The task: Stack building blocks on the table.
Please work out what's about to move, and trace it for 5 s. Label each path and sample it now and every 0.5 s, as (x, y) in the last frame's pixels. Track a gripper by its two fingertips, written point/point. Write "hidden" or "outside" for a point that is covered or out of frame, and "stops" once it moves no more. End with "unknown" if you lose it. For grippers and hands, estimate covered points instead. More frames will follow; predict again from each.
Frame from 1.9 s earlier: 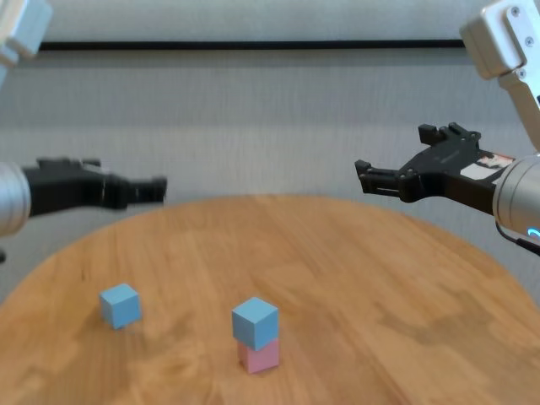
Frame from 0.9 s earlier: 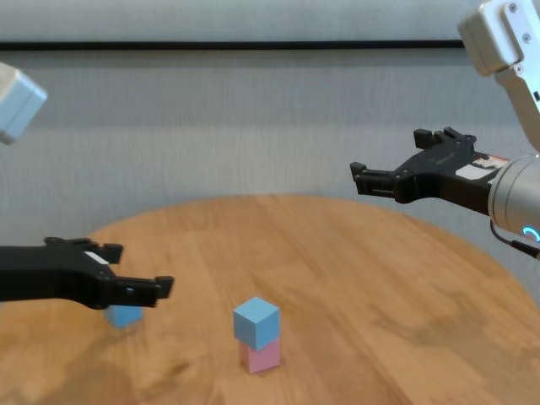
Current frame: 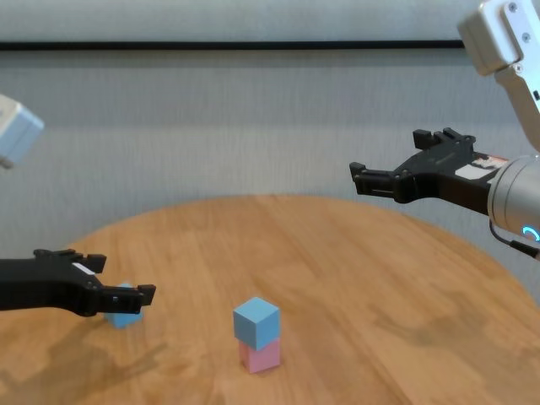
robot's left gripper: (108, 256)/(153, 285) (109, 262)/(152, 290) (107, 271)/(149, 298) (105, 278)/(146, 302) (104, 277)/(143, 301) (105, 270)/(144, 293) (109, 274)/(147, 296) (107, 284)/(145, 306) (104, 288)/(142, 310) (107, 289)/(139, 308) (113, 291)/(132, 302)

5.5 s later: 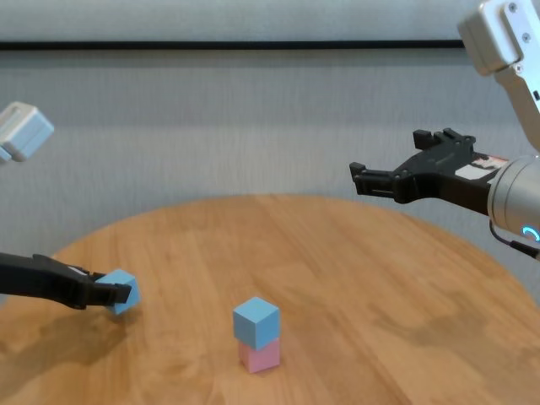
light blue cube: (118, 291) (127, 253) (165, 259) (212, 275) (258, 292) (259, 293) (260, 294) (259, 295) (256, 297) stops
robot's left gripper: (111, 279)/(127, 288) (123, 243)/(139, 253) (182, 227)/(194, 241) (238, 255)/(248, 272) (257, 272)/(266, 289) (256, 269)/(265, 286) (258, 273)/(268, 289) (258, 278)/(267, 294) (256, 278)/(265, 294) stops

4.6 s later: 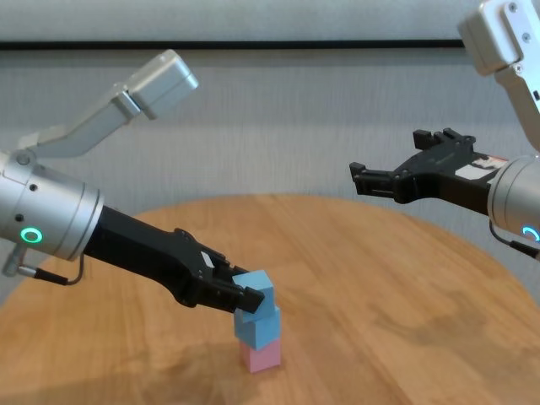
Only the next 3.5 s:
robot's left gripper: (254, 276)/(263, 292) (253, 277)/(263, 293) (253, 277)/(263, 295) (252, 272)/(268, 299) (252, 244)/(276, 278) (236, 155)/(271, 171) (198, 107)/(238, 114) (203, 111)/(243, 119)

